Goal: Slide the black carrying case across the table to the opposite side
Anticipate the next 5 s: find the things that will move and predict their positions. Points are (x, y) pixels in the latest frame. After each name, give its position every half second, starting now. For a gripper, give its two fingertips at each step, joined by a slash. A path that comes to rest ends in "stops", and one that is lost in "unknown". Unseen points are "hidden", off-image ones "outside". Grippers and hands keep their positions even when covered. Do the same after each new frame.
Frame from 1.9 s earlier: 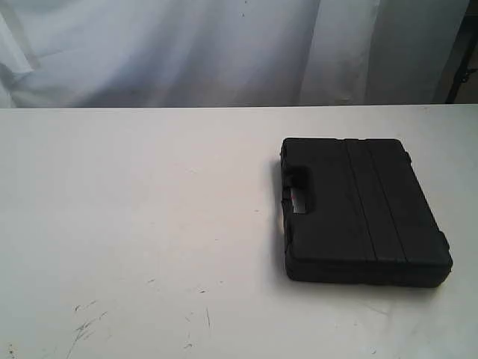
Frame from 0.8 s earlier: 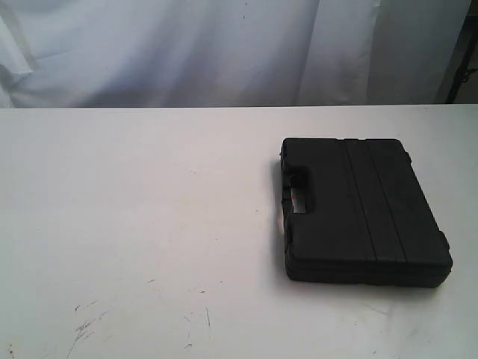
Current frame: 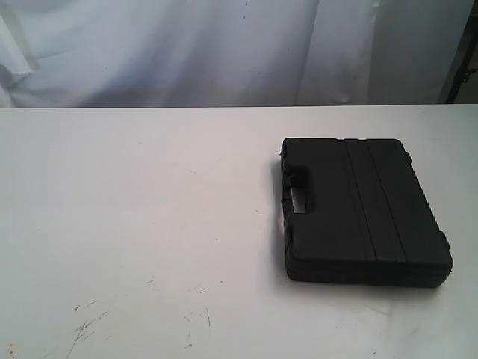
robot's right gripper: outside outside outside (471, 151)/(471, 151) (439, 172)/(439, 172) (417, 133)/(417, 133) (324, 147)/(324, 147) (305, 148)/(305, 148) (296, 163)/(296, 163) (270, 174)/(304, 178) (261, 176)/(292, 180)

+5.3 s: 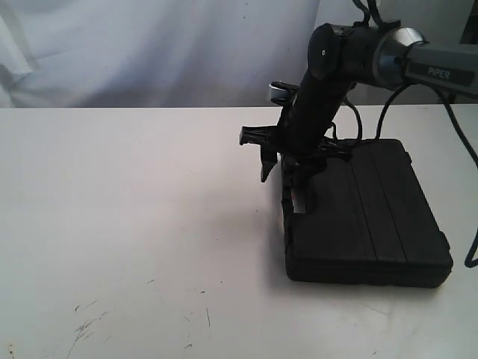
black carrying case: (361, 210) (361, 210) (361, 210) (357, 210) (346, 208) (335, 207) (320, 206) (305, 206) (292, 206) (282, 206) (272, 204)
robot's right gripper: (263, 179)/(295, 184) (265, 198)/(296, 200) (269, 205)/(299, 207) (276, 212)/(293, 213) (264, 210)/(273, 211) (253, 210)/(261, 211) (238, 207)/(246, 209) (224, 206)/(232, 207) (211, 206)/(219, 208) (204, 202)/(212, 204) (192, 200)/(200, 202)

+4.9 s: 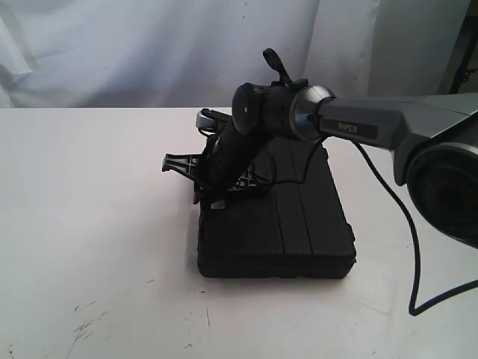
black carrying case: (273, 205) (265, 202) (258, 203) (249, 200) (243, 201) (237, 202) (234, 205) (238, 208) (242, 210) stops
robot's right gripper: (194, 202)/(201, 204) (190, 193)/(197, 195) (182, 198)/(189, 200) (175, 191)/(182, 193) (171, 194)/(178, 196) (157, 186)/(177, 193) (151, 182)/(176, 194) (153, 191)/(181, 201) (169, 159)/(184, 161) (212, 99)/(212, 99) (248, 80)/(248, 80)

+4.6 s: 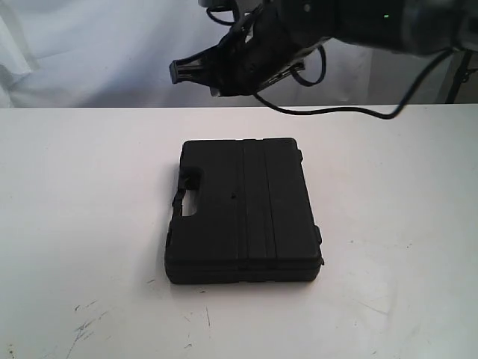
robot's right gripper: (217, 89)/(217, 89) (260, 73)/(260, 73) (318, 43)/(318, 43) (448, 50)/(448, 50) outside outside outside outside outside outside outside

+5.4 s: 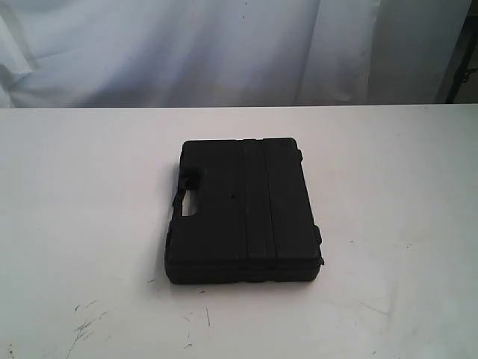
robot's left gripper: outside outside outside outside outside outside outside outside (90, 136)/(90, 136) (143, 148)/(144, 148) (139, 164)/(171, 158)

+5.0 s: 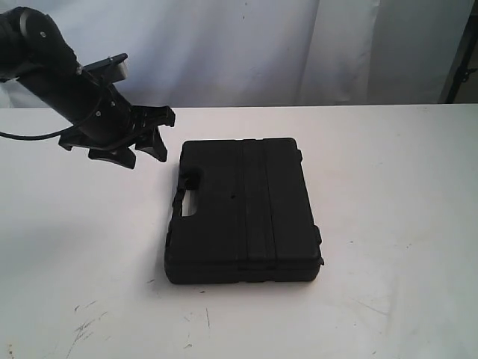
black carrying case: (243, 210) (243, 210) (243, 210) (242, 210) (234, 211) (206, 211) (152, 206) (128, 203) (109, 201) stops
robot's left gripper: (139, 164)/(171, 158) (159, 172)/(186, 165) (166, 197)/(194, 191) (176, 213)/(203, 209) (181, 209)/(191, 207) (153, 199)/(162, 198) (86, 205)/(96, 203) (58, 200)/(67, 200) (52, 196)/(62, 197) (35, 179)/(71, 181) (34, 120)/(35, 120)

